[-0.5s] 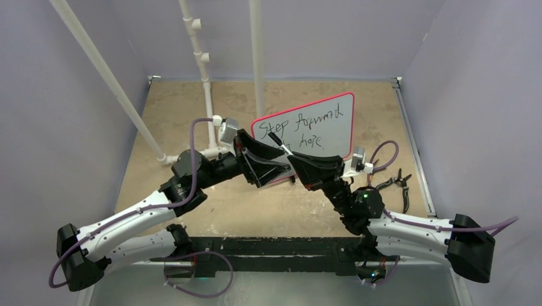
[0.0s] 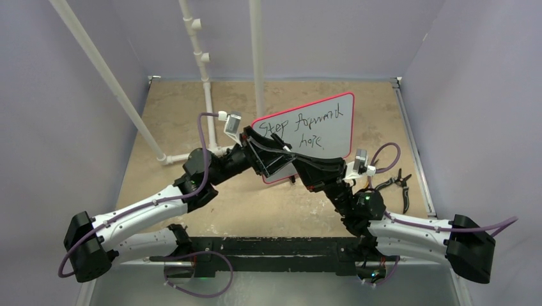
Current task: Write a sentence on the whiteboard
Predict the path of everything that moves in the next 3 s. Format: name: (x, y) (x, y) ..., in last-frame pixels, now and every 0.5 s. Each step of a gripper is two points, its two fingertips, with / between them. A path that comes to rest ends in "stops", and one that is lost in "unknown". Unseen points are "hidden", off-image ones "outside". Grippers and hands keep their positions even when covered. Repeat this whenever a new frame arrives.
black and white marker: (286, 150) (279, 142) (272, 135) (256, 149) (233, 179) (238, 188) (236, 188)
robot's left gripper: (292, 145)/(296, 153) (295, 146)/(295, 147) (290, 133)/(291, 134) (245, 130)/(247, 131) (237, 174)/(238, 174) (226, 174)/(240, 176) (188, 131)/(214, 130)
robot's right gripper: (292, 155)/(293, 154) (293, 157)/(294, 155) (292, 160)/(309, 147) (333, 134)/(359, 137) (351, 133)/(376, 140) stops

